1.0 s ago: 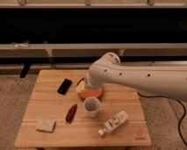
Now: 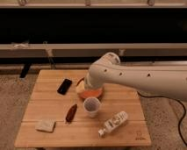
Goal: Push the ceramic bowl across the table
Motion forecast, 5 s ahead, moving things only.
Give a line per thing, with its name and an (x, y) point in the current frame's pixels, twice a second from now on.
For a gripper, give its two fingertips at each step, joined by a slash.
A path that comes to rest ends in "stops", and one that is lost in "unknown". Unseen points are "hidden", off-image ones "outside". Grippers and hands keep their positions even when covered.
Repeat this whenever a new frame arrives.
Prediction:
orange ceramic bowl: (90, 88) (90, 88) (90, 88) (90, 88) (90, 88) (90, 88) (90, 88) (89, 88) (86, 88) (79, 90) (73, 93)
robot's right gripper: (78, 91)/(98, 87) (78, 91)/(98, 87) (78, 88)/(98, 84) (79, 86)/(98, 82) (82, 84)/(99, 79) (86, 86)/(93, 83) (87, 88)/(89, 88) (80, 90)/(82, 89) (75, 92)/(77, 91) (66, 95)/(68, 94) (58, 100)/(60, 99)

